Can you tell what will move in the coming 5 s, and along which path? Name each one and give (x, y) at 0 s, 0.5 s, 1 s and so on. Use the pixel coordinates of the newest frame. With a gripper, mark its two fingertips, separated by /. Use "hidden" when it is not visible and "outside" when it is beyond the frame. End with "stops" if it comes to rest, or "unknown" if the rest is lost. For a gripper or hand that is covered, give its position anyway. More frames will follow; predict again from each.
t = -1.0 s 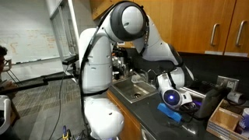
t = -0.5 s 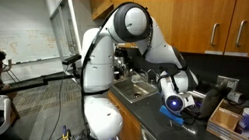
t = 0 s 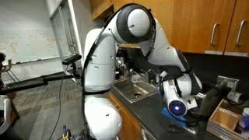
gripper: (184, 104)/(173, 99) (185, 110)/(173, 104) (185, 110)/(173, 104) (188, 111)/(175, 104) (191, 110)/(178, 102) (191, 110)/(178, 102) (191, 110)/(178, 102) (193, 114)/(180, 105) (199, 121)/(186, 109) (209, 132)/(195, 117) (210, 138)/(197, 122)

